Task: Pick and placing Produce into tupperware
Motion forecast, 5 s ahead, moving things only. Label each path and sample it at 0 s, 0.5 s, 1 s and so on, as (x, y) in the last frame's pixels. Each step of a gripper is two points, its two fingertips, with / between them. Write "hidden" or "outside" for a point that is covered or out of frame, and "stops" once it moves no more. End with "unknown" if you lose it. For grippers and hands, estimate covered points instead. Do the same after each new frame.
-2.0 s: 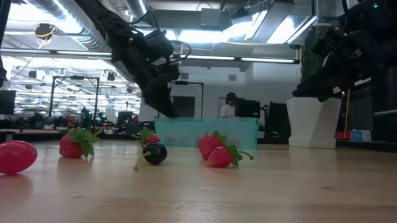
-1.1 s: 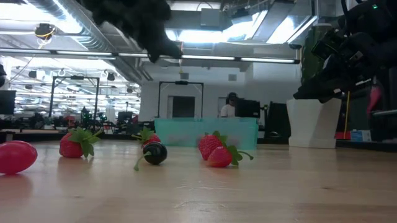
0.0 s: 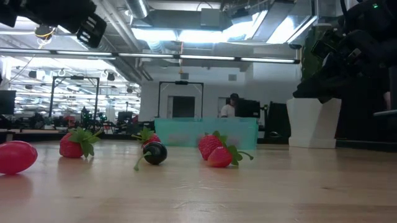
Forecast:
red strawberry with green leaves: (77, 144) (77, 144) (77, 144) (77, 144) (77, 144) (77, 144) (77, 144) (73, 144) (68, 145) stops
robot's left gripper: (93, 8)/(93, 8) (108, 34)/(102, 26) (95, 38)/(78, 17) (98, 57)/(84, 42) (97, 78)/(85, 70) (79, 105)/(63, 103) (81, 127)/(65, 128) (80, 133)/(64, 134) (76, 145)/(59, 148) (72, 156)/(55, 161) (70, 157)/(56, 161)

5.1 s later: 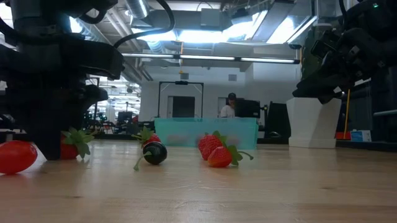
red strawberry with green leaves: (70, 145) (82, 114) (93, 69) (94, 55) (101, 59) (108, 62) (113, 60) (124, 59) (150, 70) (181, 92) (190, 102)
robot's left gripper: (70, 157)/(56, 161) (84, 130)/(72, 131) (94, 67)/(84, 64) (94, 68)/(86, 65) (91, 74)/(82, 70) (112, 72)/(108, 69) (118, 57)/(116, 53) (124, 66)/(125, 64) (157, 78)/(159, 77) (184, 97)/(186, 96) (192, 107)/(194, 106)

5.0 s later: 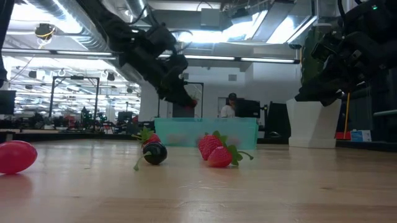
red strawberry with green leaves: (190, 102) (199, 116) (197, 120) (196, 139) stops
robot's left gripper: (192, 107)/(194, 106) (198, 122)/(200, 121) (196, 125)/(198, 124) (197, 124)/(200, 122) (192, 88)/(193, 85) (176, 83)/(175, 83) (157, 66)/(156, 65) (127, 42)/(126, 41) (96, 11)/(96, 11) (74, 1)/(74, 0) (33, 34)/(31, 33)
robot's right gripper: (300, 94)/(296, 101) (301, 96)/(297, 102) (301, 96)/(297, 102) (301, 96)/(297, 103) (301, 97)/(298, 103) (303, 99)/(299, 105) (303, 98)/(299, 105) (302, 96)/(298, 103) (300, 87)/(295, 95) (313, 81)/(305, 92) (319, 79)/(310, 90)

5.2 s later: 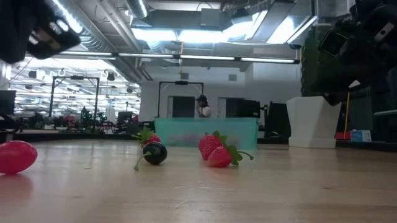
red grape tomato: (14, 157) (14, 157) (14, 157) (14, 157) (14, 157) (14, 157) (15, 158) (15, 158) (28, 157) (37, 157) (47, 136)
robot's left gripper: (16, 63)/(16, 63) (15, 112)/(11, 111) (34, 113)/(21, 110) (37, 108)/(5, 96) (42, 113)/(12, 103) (24, 146)/outside (24, 163)/outside (34, 162)/(2, 163) (25, 164)/(9, 165) (15, 167)/(15, 167) (26, 162)/(26, 162)

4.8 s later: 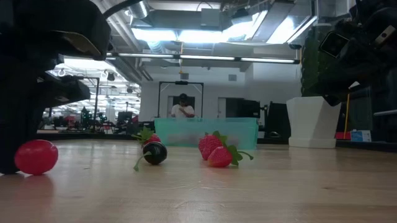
red grape tomato: (36, 157) (63, 104) (70, 62) (93, 31) (112, 23) (132, 16) (146, 18) (151, 33) (167, 50) (180, 64) (191, 76)
robot's left gripper: (18, 166)/(18, 166) (47, 116)/(47, 116) (56, 80)/(56, 80) (85, 56)/(85, 56) (113, 56)/(113, 56) (130, 19)/(130, 19) (152, 42)/(152, 42) (152, 49)/(152, 49) (168, 63)/(168, 63) (188, 73)/(188, 73) (191, 83)/(191, 83)

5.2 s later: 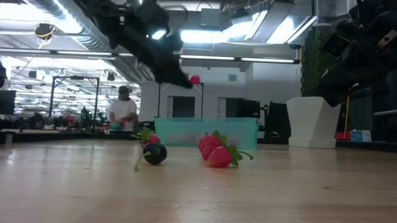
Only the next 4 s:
red grape tomato: (195, 81) (205, 105) (212, 119) hidden hidden hidden hidden hidden hidden
robot's left gripper: (191, 86)/(191, 86) (200, 113)/(200, 113) (206, 125)/(206, 125) (204, 126)/(204, 125) (209, 104)/(209, 103) (206, 71)/(206, 71) (186, 44)/(186, 44) (170, 41)/(169, 40) (173, 48)/(172, 47)
robot's right gripper: (321, 85)/(312, 95) (324, 91)/(315, 101) stops

